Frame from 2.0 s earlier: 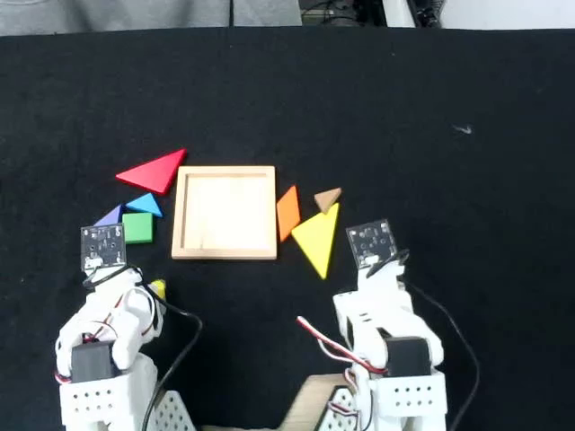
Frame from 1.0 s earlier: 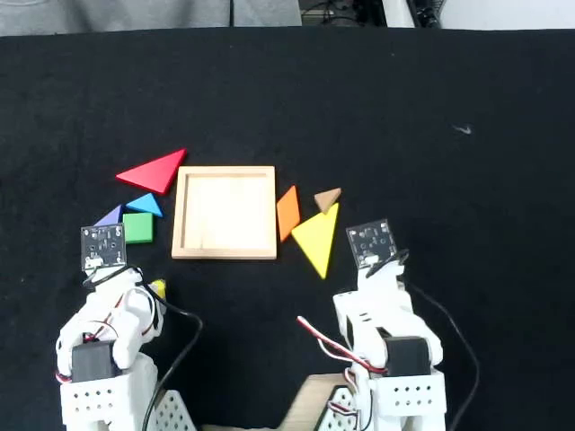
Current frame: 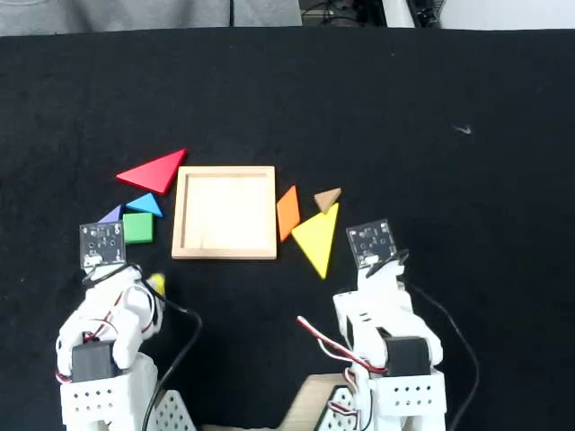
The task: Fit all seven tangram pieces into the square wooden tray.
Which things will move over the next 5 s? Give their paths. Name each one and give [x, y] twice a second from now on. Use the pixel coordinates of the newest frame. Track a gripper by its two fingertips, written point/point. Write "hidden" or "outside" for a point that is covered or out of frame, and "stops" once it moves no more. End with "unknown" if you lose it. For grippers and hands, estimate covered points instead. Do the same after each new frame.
left gripper: [144, 278]/[160, 275] [131, 241]/[155, 241] [118, 203]/[151, 207] [114, 189]/[154, 202] [119, 180]/[157, 195] [124, 182]/[162, 204] [130, 175]/[164, 200] [132, 174]/[164, 200] [134, 172]/[162, 198] [139, 169]/[162, 197] [144, 164]/[164, 194]
right gripper: [364, 286]/[376, 283] [363, 278]/[376, 275] [362, 271]/[375, 268] stops

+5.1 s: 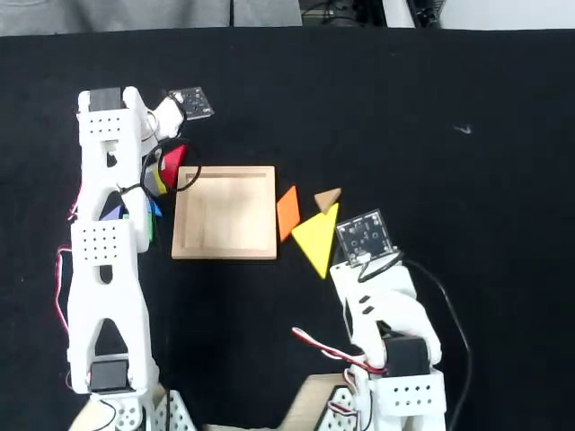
red large triangle: [161, 170] [163, 169] [165, 170] [166, 170] [173, 170] [180, 170] [178, 170] [177, 170] [172, 170] [165, 170] [160, 171]
square wooden tray: [225, 212] [225, 212] [225, 212] [227, 213] [236, 217] [245, 220] stops
orange parallelogram: [288, 213] [288, 213] [288, 213] [289, 213] [300, 210] [312, 207] stops
left gripper: [146, 163]/[164, 194] [152, 163]/[175, 191] [153, 163]/[175, 192] [151, 163]/[167, 193] [164, 161]/[184, 188] [177, 159]/[201, 184] [177, 158]/[207, 185] [178, 156]/[212, 187] [172, 156]/[207, 183] [164, 156]/[200, 177] [158, 155]/[195, 173]

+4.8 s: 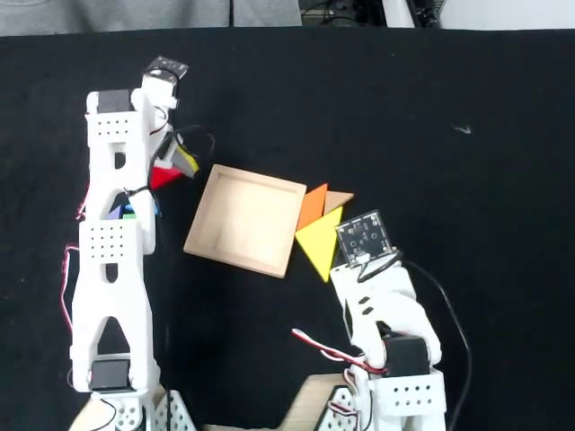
red large triangle: [161, 171] [159, 171] [157, 171] [152, 173] stops
green square: [137, 228] [137, 228] [137, 228] [137, 229] [137, 229] [137, 229] [137, 229] [136, 233] [131, 243] [128, 249] [128, 249]
left gripper: [159, 155]/[196, 174] [157, 155]/[194, 172] [158, 155]/[191, 169] [145, 152]/[177, 165] [124, 159]/[155, 177] [114, 170]/[139, 199] [125, 170]/[147, 202] [130, 173]/[152, 207] [133, 176]/[154, 211] [135, 174]/[157, 210] [137, 168]/[161, 200]

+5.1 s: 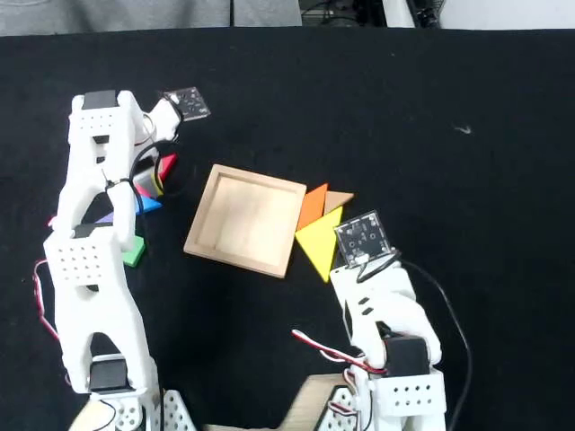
red large triangle: [151, 174] [149, 175] [147, 175] [147, 174] [147, 169] [148, 170] [146, 155] [166, 145] [190, 203] [202, 204] [213, 205]
blue small triangle: [142, 206] [140, 209] [137, 214] [137, 214] [137, 214] [137, 213] [137, 213] [137, 213] [133, 213] hidden hidden
left gripper: [137, 166]/[161, 197] [135, 165]/[157, 197] [133, 167]/[150, 205] [134, 166]/[151, 204] [137, 168]/[151, 200] [138, 172]/[149, 195] [138, 155]/[146, 170] [159, 147]/[167, 162] [187, 201]/[201, 206] [198, 203]/[212, 208] [209, 206]/[224, 210]

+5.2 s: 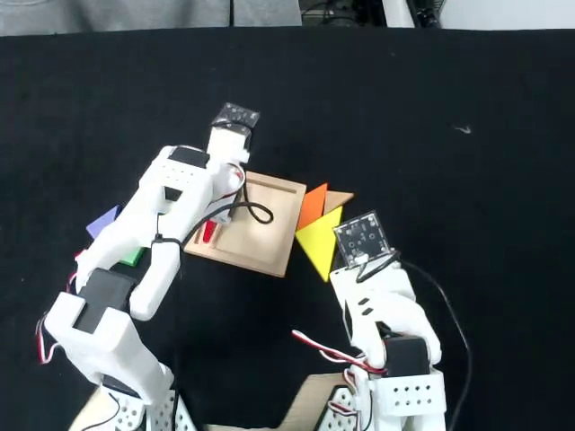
red large triangle: [217, 206] [222, 202] [213, 208] [198, 214] [181, 219] [165, 224] [167, 225] [174, 224] [181, 224] stops
square wooden tray: [245, 220] [245, 220] [245, 220] [234, 221] [220, 223] [207, 225] stops
left gripper: [214, 207]/[228, 211] [215, 201]/[230, 205] [210, 207]/[223, 211] [195, 211]/[209, 215] [178, 215]/[193, 217] [161, 218]/[177, 220] [161, 214]/[182, 216] [165, 209]/[192, 210] [169, 203]/[202, 205] [182, 209]/[211, 211] [195, 216]/[219, 217]

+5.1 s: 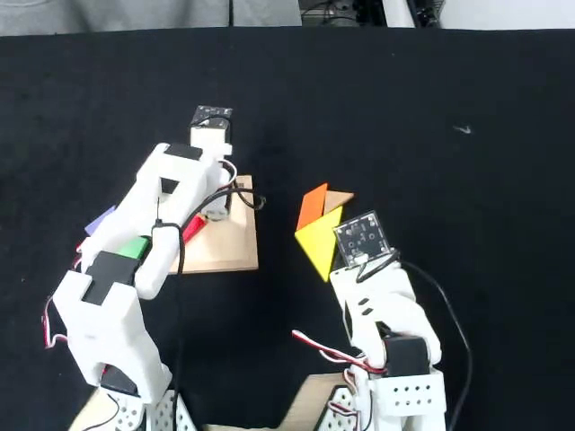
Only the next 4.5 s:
left gripper: [198, 217]/[221, 218] [187, 201]/[215, 205] [117, 171]/[147, 167] [92, 255]/[119, 250] [88, 267]/[113, 259] stops
right gripper: [359, 272]/[373, 268] [359, 272]/[373, 268] [358, 275]/[372, 270] [361, 257]/[377, 251] [314, 226]/[342, 219] [317, 228]/[352, 225] [314, 230]/[351, 227] [311, 233]/[350, 228] stops

